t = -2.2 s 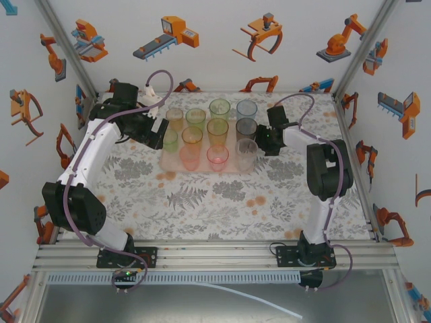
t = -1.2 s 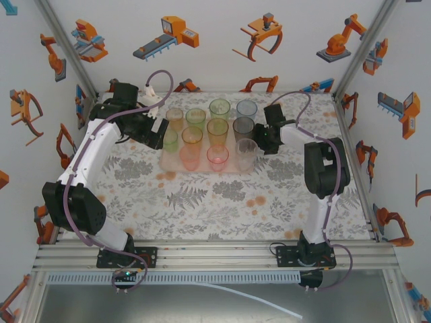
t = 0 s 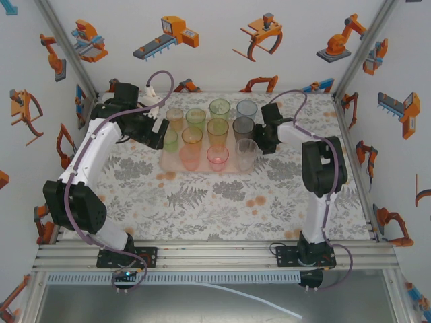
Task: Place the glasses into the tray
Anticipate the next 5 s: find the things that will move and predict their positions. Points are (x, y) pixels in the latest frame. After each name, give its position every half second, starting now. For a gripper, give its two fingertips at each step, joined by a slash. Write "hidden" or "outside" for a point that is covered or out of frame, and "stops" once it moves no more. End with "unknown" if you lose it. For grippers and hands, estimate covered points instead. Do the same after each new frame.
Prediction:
pink tray: (207, 145) (207, 145) (207, 145) (208, 146) (211, 146) (212, 147) (213, 147) stops
small green glass: (170, 140) (170, 140) (170, 140) (171, 141) (172, 143) (173, 144) (174, 145) stops
tall amber glass: (193, 140) (193, 140) (193, 140) (194, 141) (195, 141) (197, 142) (198, 143) stops
tall amber glass: (218, 133) (218, 133) (218, 133) (219, 133) (220, 133) (222, 134) (224, 134) stops
dark grey glass: (243, 131) (243, 131) (244, 131) (245, 131) (247, 131) (248, 131) (250, 131) stops
salmon pink glass: (190, 158) (190, 158) (190, 158) (192, 159) (194, 159) (196, 160) (197, 161) stops
red-rimmed pink glass: (218, 158) (218, 158) (218, 158) (219, 158) (221, 159) (223, 159) (225, 159) stops
clear glass: (246, 154) (246, 154) (246, 154) (248, 154) (250, 155) (252, 155) (253, 155) stops
robot's right gripper: (257, 143)/(267, 145) (257, 143)/(265, 145) (258, 143)/(265, 145) (259, 143)/(266, 146) (261, 143)/(268, 146) (264, 144)/(271, 146) (264, 143)/(272, 146) (264, 143)/(273, 146) (267, 144)/(276, 147) stops

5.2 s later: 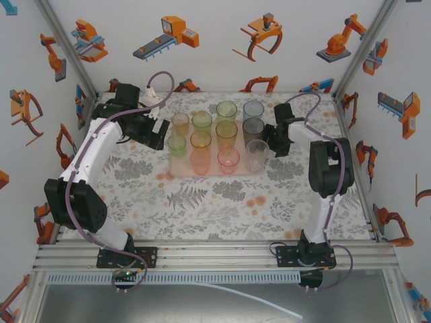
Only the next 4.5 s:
robot's left gripper: (144, 127)/(163, 137) (144, 128)/(163, 137) (144, 128)/(163, 138) (144, 128)/(163, 138) (125, 125)/(148, 129) (112, 139)/(135, 136) (118, 156)/(140, 153) (115, 150)/(136, 147) (116, 152)/(138, 149) (122, 153)/(143, 151)
robot's right gripper: (268, 144)/(280, 148) (268, 144)/(281, 149) (273, 145)/(286, 149) (278, 143)/(291, 148) (291, 131)/(305, 136) (290, 140)/(313, 147) (290, 139)/(312, 144) (298, 134)/(321, 140) (297, 154)/(320, 160) (295, 149)/(317, 153)

